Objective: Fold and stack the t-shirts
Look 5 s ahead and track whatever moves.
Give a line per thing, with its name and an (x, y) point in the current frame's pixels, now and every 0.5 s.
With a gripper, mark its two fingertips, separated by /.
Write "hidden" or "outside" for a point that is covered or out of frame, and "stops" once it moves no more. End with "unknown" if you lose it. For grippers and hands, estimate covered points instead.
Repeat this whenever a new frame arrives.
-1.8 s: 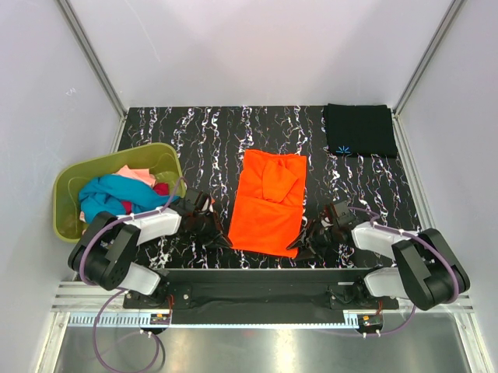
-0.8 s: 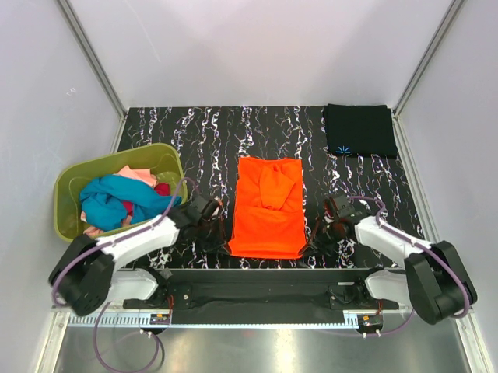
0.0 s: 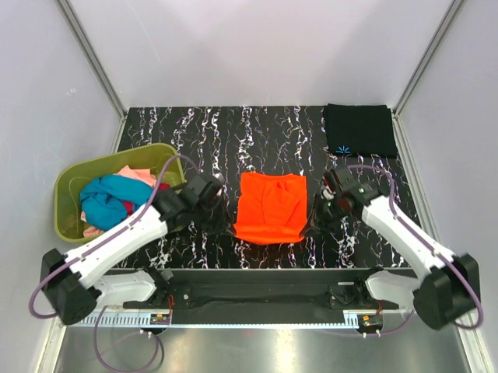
orange t-shirt: (271, 208) (271, 197) (271, 191) (271, 191) (271, 191) (271, 191) (271, 191) (271, 187) (272, 178) (279, 170) (282, 169)
robot's left gripper: (234, 231)/(234, 231) (242, 184)/(242, 184) (223, 157)/(239, 152) (228, 171)/(243, 168) (236, 166)/(247, 164) (237, 168)/(247, 167) (242, 170)/(246, 169) (240, 172)/(240, 172) (250, 143)/(250, 143) (259, 143)/(262, 143) (242, 141)/(256, 138)
robot's right gripper: (302, 235)/(302, 235) (303, 199)/(303, 199) (298, 158)/(310, 165) (294, 173)/(308, 178) (296, 172)/(303, 175) (295, 174)/(303, 176) (295, 177)/(302, 180) (300, 174)/(300, 174) (299, 161)/(299, 161) (312, 159)/(312, 159) (312, 152)/(320, 155)

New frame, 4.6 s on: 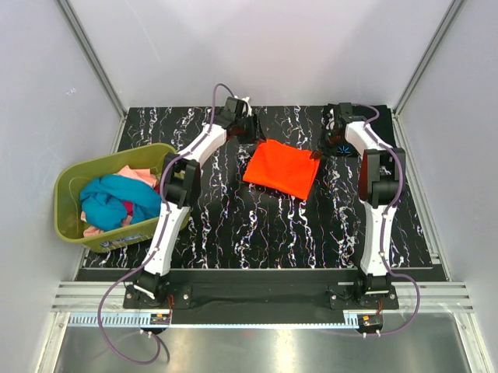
orange t-shirt: (282, 169) (282, 169) (282, 169) (273, 191) (268, 213) (268, 213) (268, 213) (268, 213) (268, 213) (269, 212) (269, 208)
robot's left gripper: (255, 142)/(264, 139) (246, 134)/(257, 132) (257, 161)/(264, 160) (244, 197)/(250, 196) (231, 197)/(249, 197) (226, 184)/(243, 187) (225, 185)/(242, 187) (229, 190)/(245, 192) (229, 194)/(244, 195) (234, 194)/(239, 194) (241, 177)/(243, 177)
robot's right gripper: (312, 158)/(312, 158) (315, 149)/(325, 153) (288, 163)/(299, 166) (280, 199)/(290, 201) (283, 202)/(299, 204) (289, 183)/(302, 184) (286, 186)/(296, 187) (284, 187)/(294, 188) (286, 188)/(296, 189) (288, 194)/(289, 195) (294, 185)/(294, 185)

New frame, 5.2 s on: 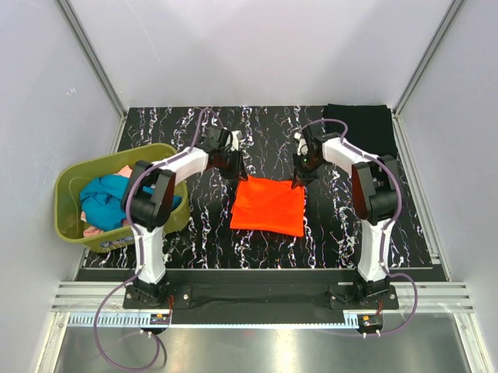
robot's left gripper: (243, 179)/(247, 178) (230, 162)/(249, 161) (243, 187)/(248, 186) (247, 194)/(251, 194) (249, 209)/(252, 208) (245, 204)/(252, 202) (253, 179)/(259, 176) (253, 182)/(259, 179) (253, 183)/(259, 180) stops
robot's right gripper: (294, 188)/(294, 188) (302, 180)/(314, 180) (294, 176)/(295, 176) (300, 189)/(300, 189) (296, 188)/(296, 188) (294, 190)/(295, 190) (273, 190)/(273, 190) (267, 228)/(267, 228) (266, 222)/(266, 222) (276, 232)/(276, 232) (289, 235)/(289, 235)

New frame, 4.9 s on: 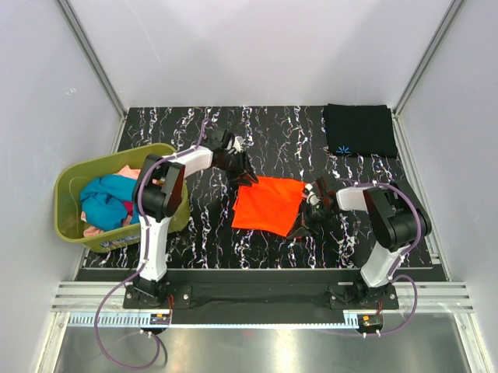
orange t-shirt: (268, 204) (268, 205) (268, 205) (268, 205) (279, 192) (300, 170) (325, 149) (346, 128) (350, 119) stops
robot's left gripper: (250, 185)/(257, 182) (242, 180)/(255, 175) (230, 182)/(245, 179) (220, 203)/(236, 200) (217, 208)/(233, 204) (213, 216)/(230, 212) (215, 218)/(231, 214) (216, 218)/(232, 214) (218, 217)/(234, 212) (220, 213)/(236, 208) (221, 213)/(238, 208)
robot's right gripper: (288, 236)/(288, 236) (292, 183)/(311, 191) (291, 188)/(310, 193) (289, 188)/(301, 190) (292, 189)/(292, 189) (316, 149)/(316, 149) (352, 111)/(352, 111) (355, 106)/(355, 106) (364, 94)/(364, 94) (371, 103)/(371, 103) (368, 102)/(368, 102)

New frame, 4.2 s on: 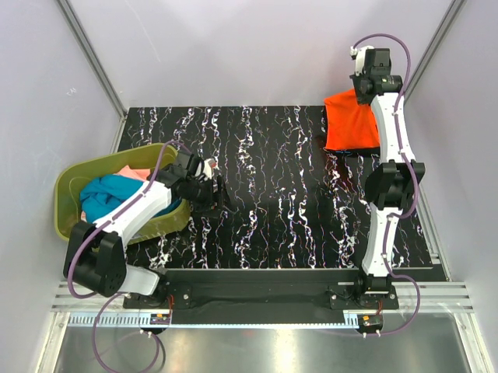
robot's left gripper: (218, 216)/(234, 211) (221, 213)/(237, 208) (222, 213)/(238, 208) (222, 213)/(239, 208) (222, 213)/(239, 208) (223, 213)/(240, 208) (224, 213)/(240, 208) (224, 213)/(240, 207) (224, 214)/(240, 208) (228, 207)/(244, 201) (232, 203)/(246, 197)
robot's right gripper: (366, 98)/(366, 98) (371, 106)/(371, 106) (364, 104)/(364, 104) (355, 98)/(355, 98) (355, 100)/(355, 100) (366, 100)/(366, 100) (373, 107)/(373, 107) (376, 116)/(376, 116) (377, 120)/(378, 120) (377, 106)/(399, 110) (374, 101)/(375, 101)

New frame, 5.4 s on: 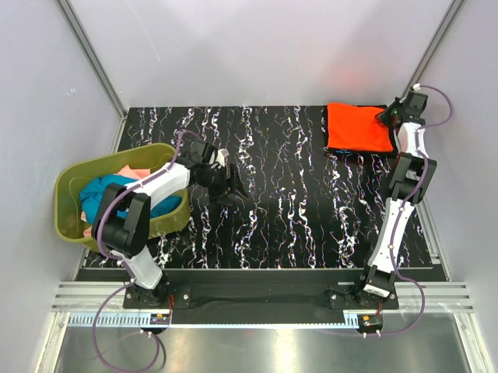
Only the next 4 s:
robot's left gripper: (233, 203)/(247, 197) (232, 204)/(247, 198) (233, 201)/(248, 194) (232, 200)/(247, 193) (231, 200)/(246, 193) (231, 196)/(246, 189) (226, 193)/(242, 187) (214, 211)/(231, 204) (208, 236)/(221, 231)
robot's right gripper: (376, 116)/(376, 116) (381, 114)/(381, 114) (382, 111)/(385, 114) (386, 136)/(386, 136) (389, 135)/(389, 135) (345, 129)/(347, 131) (344, 133)/(346, 136) (294, 178)/(300, 181) (302, 224)/(318, 236)

